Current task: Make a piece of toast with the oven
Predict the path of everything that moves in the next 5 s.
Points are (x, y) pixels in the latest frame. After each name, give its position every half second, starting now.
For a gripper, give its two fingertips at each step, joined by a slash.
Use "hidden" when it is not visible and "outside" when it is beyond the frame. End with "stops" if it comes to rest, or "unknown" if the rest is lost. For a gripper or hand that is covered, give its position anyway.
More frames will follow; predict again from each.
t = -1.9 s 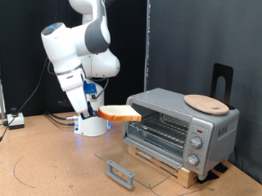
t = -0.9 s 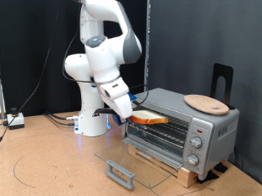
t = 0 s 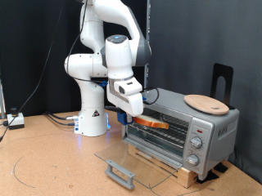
slice of white bread: (150, 122) (144, 127) (145, 128) (151, 125) (159, 123) (161, 124) stops
black spatula with blue grip block: (129, 116) (113, 123) (111, 124) (119, 122) (130, 120) (132, 120) (126, 120) (118, 118) (117, 110) (121, 99) (129, 94)
gripper: (128, 120)/(123, 117) (110, 127)/(105, 123) (107, 129)/(102, 125) (117, 126)/(112, 123) (129, 124)/(123, 120) (131, 124)/(126, 121) (118, 127)/(113, 122) (109, 126)/(104, 122) (115, 113)/(111, 110) (118, 103)/(114, 101) (131, 95)/(125, 92)

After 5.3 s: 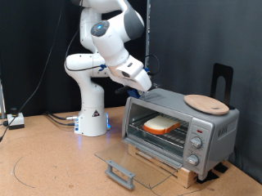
black spatula with blue grip block: (137, 91) (154, 89) (161, 89) (165, 90) stops
gripper: (139, 93)/(132, 91) (156, 92)/(149, 90) (165, 93)/(158, 91) (169, 93)/(159, 90) (171, 87)/(157, 84) (168, 77)/(154, 76) (158, 83)/(146, 81) (138, 90)/(128, 87) (121, 95)/(112, 92) (126, 91)/(124, 81) (128, 88)/(131, 73)

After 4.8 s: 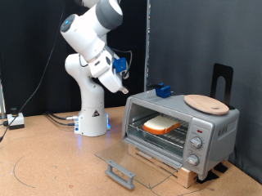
gripper: (126, 91)/(126, 79) (120, 85)/(128, 68) (115, 96)/(126, 79) (110, 102)/(122, 85) (93, 108)/(107, 89) (84, 115)/(98, 96) (75, 133)/(90, 115) (79, 134)/(92, 115) (77, 144)/(91, 125) (78, 156)/(91, 136) (82, 165)/(94, 145)

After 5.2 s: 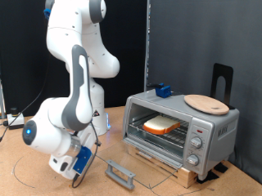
glass oven door with grey handle: (137, 164) (138, 159) (139, 154) (141, 148) (144, 142) (147, 135) (151, 132) (154, 130) (156, 128) stops
gripper: (87, 165)/(98, 146) (101, 161)/(110, 142) (101, 145)/(107, 125) (108, 133)/(112, 112) (111, 128)/(116, 107) (115, 117)/(118, 96) (121, 110)/(124, 90) (125, 111)/(130, 93) (112, 121)/(121, 103) (111, 122)/(121, 103) (123, 117)/(128, 96)

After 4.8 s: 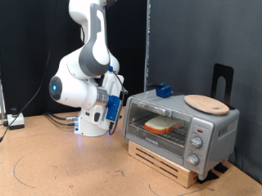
gripper: (120, 115)/(126, 95) (126, 123)/(132, 102) (135, 122)/(138, 99) (142, 137)/(148, 114) (154, 131)/(157, 107) (166, 149)/(172, 125) (165, 155)/(169, 131) (166, 170)/(170, 146) (174, 178)/(178, 154) (184, 177)/(187, 154) (191, 173)/(194, 150)

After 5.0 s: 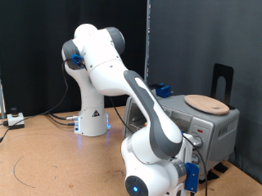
gripper: (191, 173)/(194, 150) (192, 171)/(194, 151) (192, 164)/(193, 155) (192, 164)/(193, 155) (191, 165)/(193, 153) (188, 172)/(191, 150) (189, 173)/(193, 150) (190, 168)/(192, 154) (191, 163)/(191, 160) stops

